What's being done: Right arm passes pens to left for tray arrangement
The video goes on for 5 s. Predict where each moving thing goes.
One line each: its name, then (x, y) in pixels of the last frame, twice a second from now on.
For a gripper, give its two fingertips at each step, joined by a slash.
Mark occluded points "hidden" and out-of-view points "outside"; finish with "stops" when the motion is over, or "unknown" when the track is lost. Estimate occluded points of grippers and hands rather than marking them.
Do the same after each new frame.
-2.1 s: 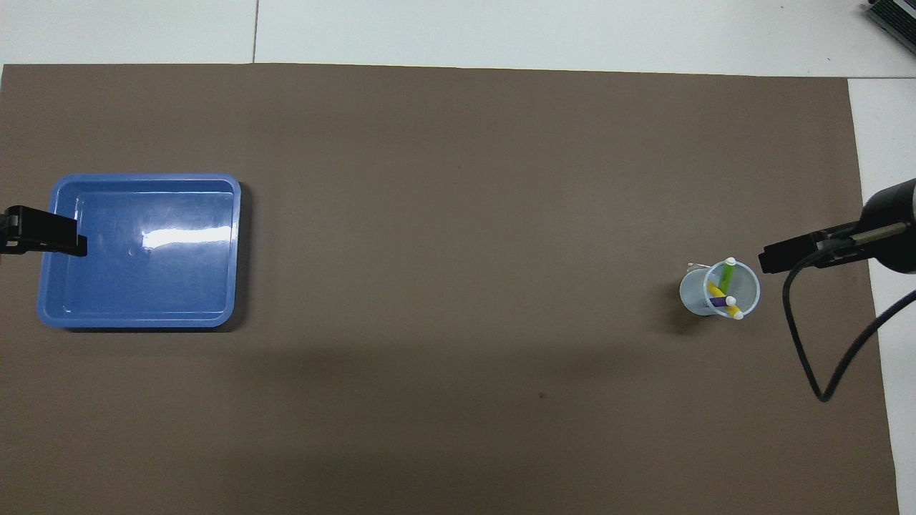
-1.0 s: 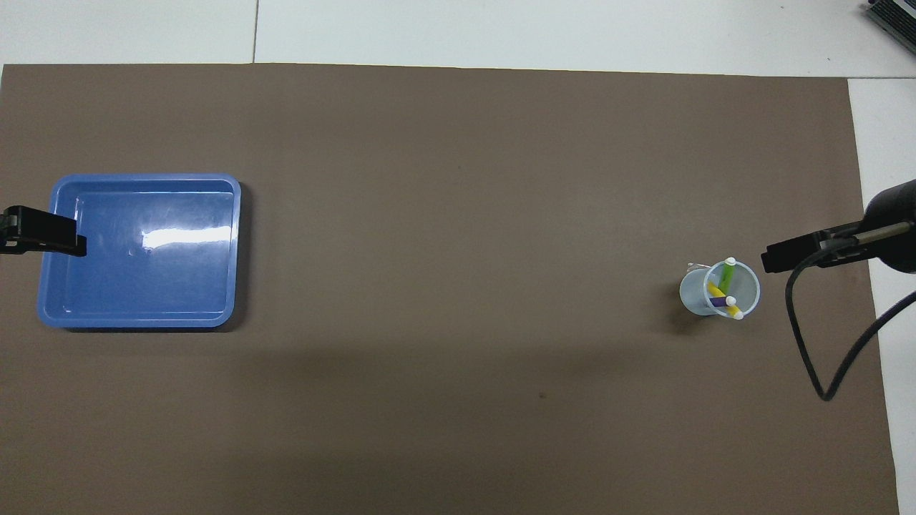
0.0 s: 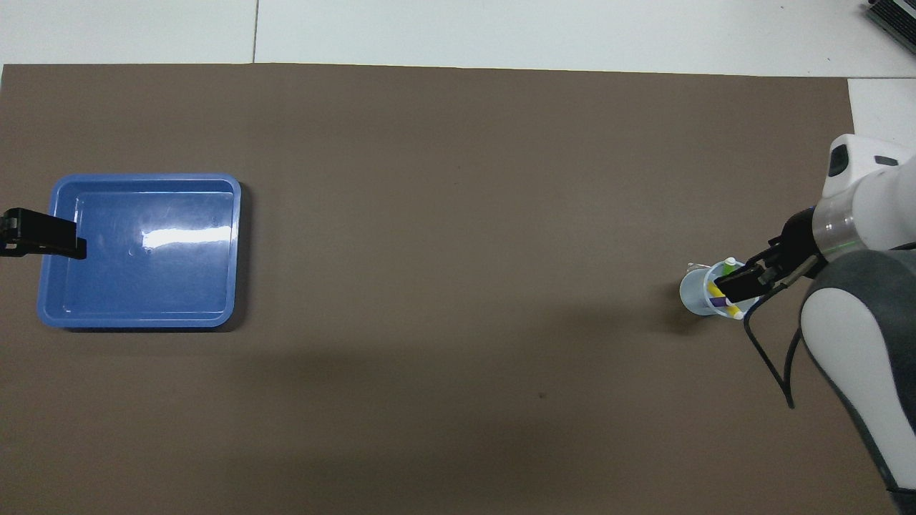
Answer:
purple pen: (716, 300) (716, 300) (716, 300) (716, 300) (716, 300) (717, 299) (724, 292) (742, 263) (660, 271) (529, 274) (453, 295)
robot's left gripper: (76, 249)/outside (82, 253)/(0, 267) (85, 260)/(3, 275) (117, 295)/(43, 310) (177, 296)/(121, 334) (248, 256)/(221, 318) (267, 251)/(256, 319) (296, 245)/(297, 311) (299, 233)/(309, 301) (347, 242)/(363, 310) (376, 254)/(393, 322)
robot's right gripper: (770, 247)/(721, 286) (736, 269)/(720, 315) (731, 285)/(722, 317) (729, 284)/(720, 311) (726, 286)/(718, 312) (728, 293)/(723, 307) (732, 286)/(728, 295) (777, 253)/(772, 263) (669, 267)/(660, 273) (540, 270)/(529, 272) (459, 294)/(447, 295)

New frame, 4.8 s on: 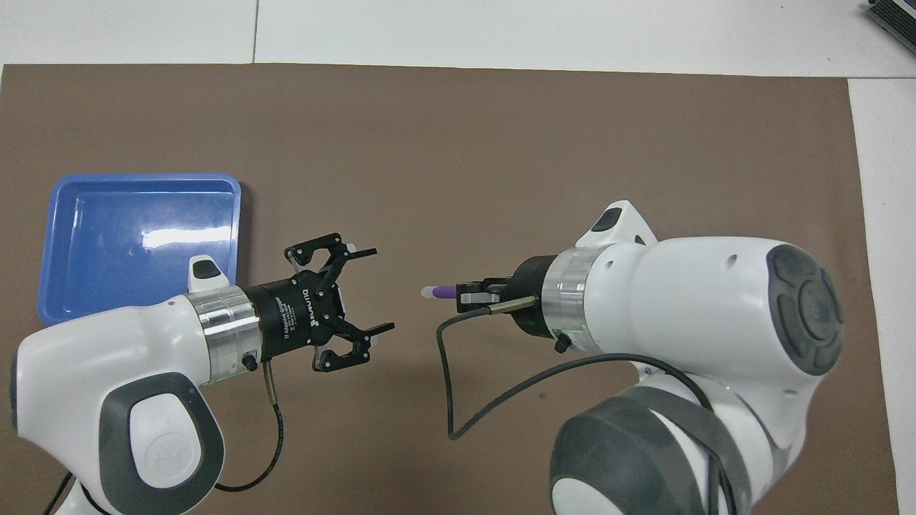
purple pen: (462, 292) (437, 301) (434, 305) (434, 306) (436, 307) (437, 308) (435, 317) (392, 339) (320, 352) (222, 338) (182, 309)
robot's left gripper: (371, 251)/(388, 319) (385, 259)/(403, 326) (408, 271)/(426, 338) (418, 281)/(430, 322) (426, 295)/(429, 308) (426, 296)/(430, 308) (432, 304)/(435, 317) (392, 320)/(389, 333) (323, 333)/(314, 341) (232, 320)/(221, 324) (183, 304)/(172, 306)
robot's right gripper: (474, 291)/(463, 292) (448, 302)/(436, 303) (447, 305)/(435, 306) (447, 305)/(435, 306) (448, 305)/(436, 305) (448, 305)/(436, 305) (478, 297)/(424, 300) (578, 275)/(515, 289) (720, 248)/(659, 267) (751, 252)/(699, 264) (758, 257)/(713, 265)

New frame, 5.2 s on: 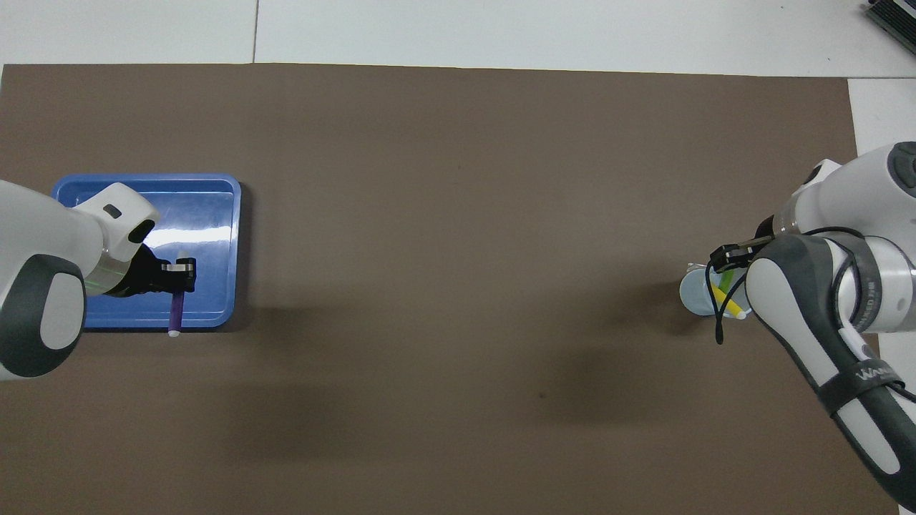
purple pen: (178, 295) (196, 268) (195, 258) (192, 254) (194, 256) (196, 255) (196, 255) (196, 255) (196, 255) (196, 255) hidden
green pen: (727, 279) (727, 279) (734, 278) (746, 267) (715, 242) (635, 230) (508, 233) (443, 252) (392, 269) (387, 267) (379, 275)
robot's left gripper: (188, 285)/(177, 287) (205, 259)/(194, 260) (203, 248)/(193, 250) (199, 244)/(190, 245) (206, 244)/(185, 246) (213, 239)/(177, 247) (194, 224)/(151, 244) (209, 202)/(181, 251) (261, 184)/(255, 241) (321, 220)/(319, 276) (375, 242)/(376, 298)
robot's right gripper: (757, 259)/(718, 266) (744, 263)/(723, 266) (743, 267)/(732, 269) (767, 248)/(756, 252) (734, 219)/(722, 225) (663, 206)/(651, 208) (533, 215)/(520, 212) (470, 242)/(459, 237) (418, 265)/(407, 261) (413, 265)/(402, 260) (406, 271)/(394, 267)

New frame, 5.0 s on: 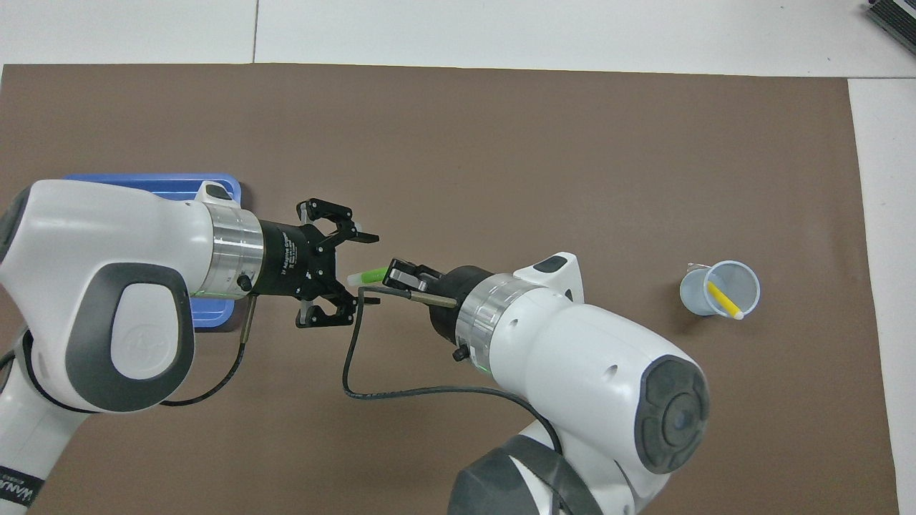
green pen: (379, 275) (379, 275) (376, 276) (374, 282) (352, 304) (256, 307) (155, 303) (117, 287) (125, 271) (135, 261) (139, 254)
robot's left gripper: (372, 239)/(373, 296) (389, 257)/(390, 299) (386, 268)/(387, 281) (387, 277)/(387, 290) (364, 297)/(361, 310) (261, 302)/(253, 310) (155, 304)/(144, 308) (126, 286)/(115, 287) (134, 271)/(123, 272) (147, 260)/(137, 260) (147, 253)/(137, 253)
robot's right gripper: (406, 271)/(394, 267) (406, 271)/(394, 266) (404, 272)/(393, 268) (410, 272)/(392, 265) (464, 284)/(404, 266) (607, 283)/(546, 288) (733, 274)/(676, 294) (764, 305)/(718, 319) (763, 307)/(724, 317) (752, 308)/(723, 315) (744, 312)/(728, 315)

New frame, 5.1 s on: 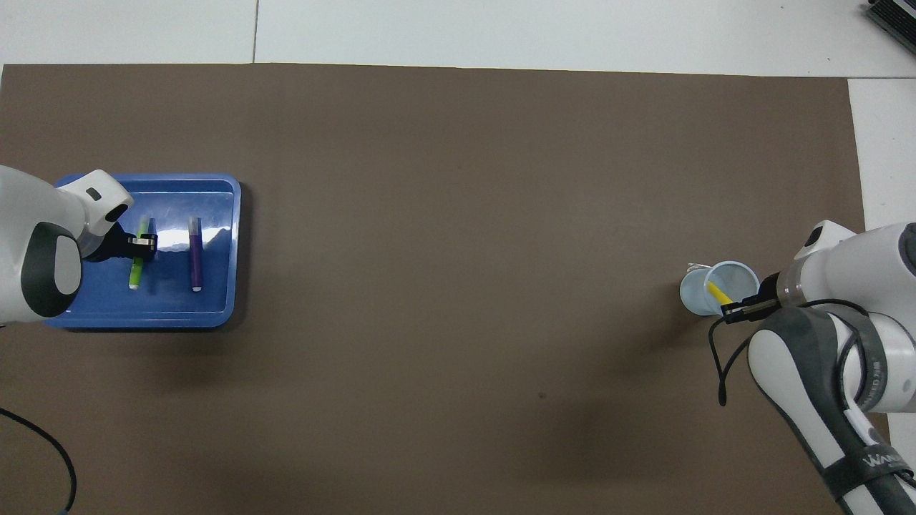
yellow pen: (724, 298) (729, 295) (761, 278) (707, 263) (571, 242) (458, 250) (386, 278) (357, 293) (353, 293) (356, 296) (359, 303)
robot's left gripper: (147, 253)/(137, 253) (163, 252)/(130, 252) (161, 246)/(118, 247) (157, 229)/(105, 235) (190, 208)/(144, 243) (237, 188)/(205, 246) (286, 193)/(255, 256) (335, 219)/(301, 282) (364, 256)/(331, 313) (369, 269)/(345, 312) (365, 287)/(355, 303)
robot's right gripper: (741, 312)/(731, 315) (750, 310)/(740, 313) (798, 295)/(787, 299) (743, 285)/(732, 289) (615, 264)/(604, 265) (458, 282)/(446, 281) (388, 321)/(375, 321) (372, 332)/(359, 332) stops

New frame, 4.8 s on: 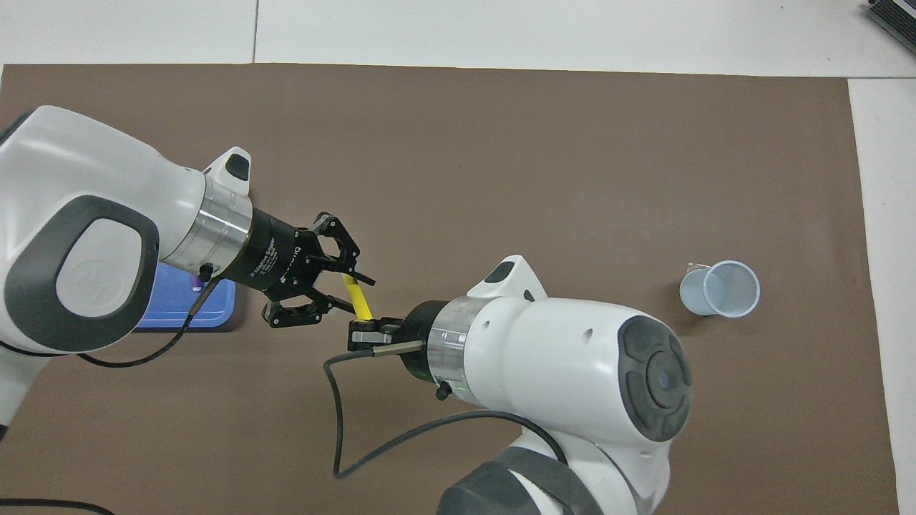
yellow pen: (359, 299) (356, 304) (339, 300) (283, 301) (188, 301) (103, 298) (73, 289) (85, 273) (98, 261) (105, 257) (106, 257)
robot's left gripper: (368, 280)/(354, 306) (362, 292)/(354, 305) (355, 292)/(347, 304) (289, 289)/(280, 300) (205, 293)/(193, 299) (100, 300)/(87, 302) (79, 288)/(67, 288) (89, 270)/(78, 270) (105, 258)/(95, 259) (111, 254)/(99, 255) (131, 252)/(80, 253)
robot's right gripper: (373, 329)/(360, 329) (374, 323)/(362, 323) (392, 320)/(352, 319) (465, 290)/(399, 290) (571, 260)/(505, 263) (672, 264)/(603, 273) (735, 249)/(664, 264) (743, 243)/(673, 255) (763, 239)/(692, 249) (781, 240)/(709, 248) (791, 240)/(716, 246)

